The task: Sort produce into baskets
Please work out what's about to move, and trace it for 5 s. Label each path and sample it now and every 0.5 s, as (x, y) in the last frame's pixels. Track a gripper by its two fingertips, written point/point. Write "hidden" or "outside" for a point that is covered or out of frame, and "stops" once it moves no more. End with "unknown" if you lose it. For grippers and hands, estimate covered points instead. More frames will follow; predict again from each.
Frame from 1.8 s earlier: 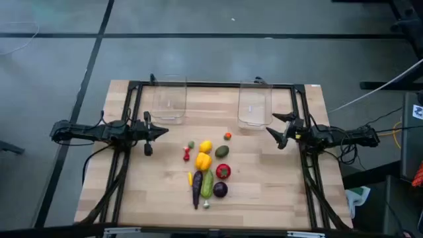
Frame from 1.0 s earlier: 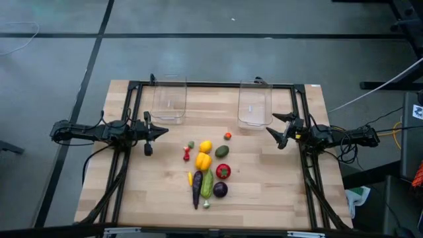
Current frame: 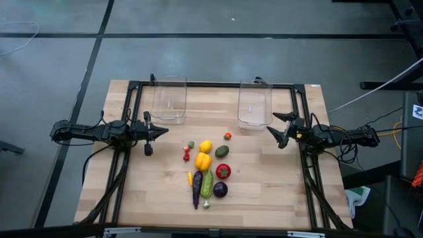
robot's right gripper: (267, 126)/(273, 114) (270, 127)/(273, 115) (273, 126)/(275, 111) (250, 137)/(252, 119) (237, 155)/(235, 138) (234, 165)/(230, 149) (230, 178)/(223, 162) (227, 181)/(220, 165) stops

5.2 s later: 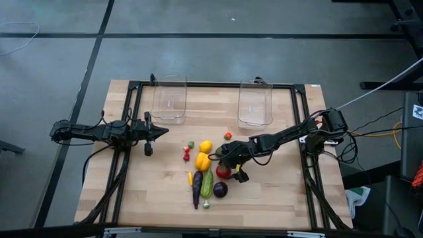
large red tomato: (223, 171) (224, 174) (223, 174) (222, 174) (222, 175) (223, 170) (229, 151) (237, 127) (245, 104) (249, 96) (252, 97)
robot's right gripper: (225, 180)/(219, 165) (225, 179)/(219, 165) (226, 181)/(220, 167) (225, 181)/(219, 168) (225, 181)/(219, 170) (226, 177)/(220, 165) (226, 164)/(221, 151) (231, 143)/(226, 130) (245, 108)/(246, 94) (248, 98)/(252, 88) (250, 102)/(254, 92)

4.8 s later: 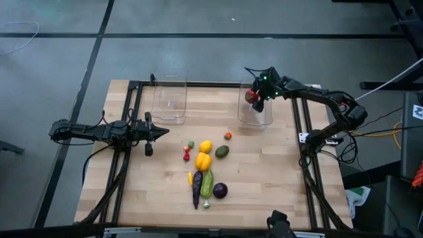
robot's right gripper: (250, 101)/(254, 91) (249, 101)/(253, 91) (249, 101)/(253, 91) (247, 102)/(252, 92) (246, 104)/(251, 92) (248, 98)/(253, 85) (240, 104)/(240, 93) (233, 126)/(229, 110) (231, 142)/(224, 127) stops

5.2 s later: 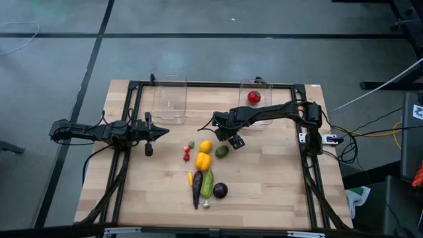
robot's left gripper: (169, 131)/(169, 131) (169, 131)/(169, 131) (169, 131)/(169, 131) (169, 131)/(169, 131) (169, 131)/(169, 131) (169, 131)/(169, 131) (169, 131)/(169, 131) (169, 131)/(169, 131) (169, 131)/(169, 131) (169, 131)/(169, 131) (165, 122)/(165, 122)
robot's right gripper: (228, 141)/(224, 131) (229, 139)/(226, 132) (228, 136)/(226, 131) (233, 115)/(231, 110) (246, 102)/(247, 97) (248, 105)/(248, 101) (245, 105)/(245, 100) (246, 107)/(247, 102) (246, 107)/(247, 102) (246, 108)/(247, 101) (252, 97)/(254, 90)

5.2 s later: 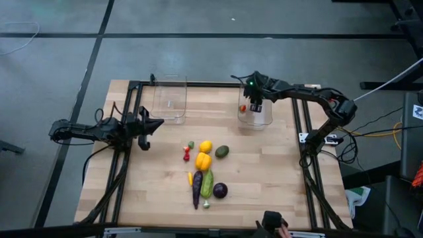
robot's left gripper: (164, 121)/(164, 121) (173, 118)/(174, 124) (190, 135)/(192, 143) (190, 143)/(192, 150) (188, 145)/(190, 151) stops
robot's right gripper: (252, 97)/(254, 90) (252, 95)/(254, 88) (258, 92)/(260, 84) (255, 97)/(257, 90) (247, 113)/(247, 105) (240, 124)/(240, 115) (233, 134)/(233, 125) (227, 139)/(227, 131) stops

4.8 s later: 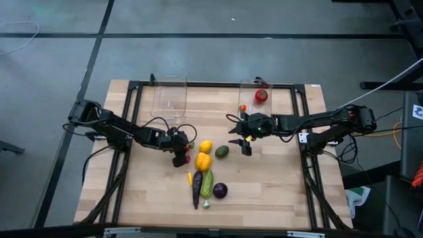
red radish with white tip: (186, 147) (187, 146) (184, 126) hidden hidden hidden hidden (167, 114) hidden (168, 114) (168, 114)
robot's left gripper: (188, 147)/(189, 150) (189, 146)/(189, 148) (186, 122)/(187, 125) (175, 106)/(177, 107) (171, 105)/(173, 106) (170, 112)/(172, 112) (170, 110)/(174, 112) (179, 96)/(183, 100) (188, 130)/(190, 133) (180, 150)/(183, 153) (182, 158)/(188, 161)

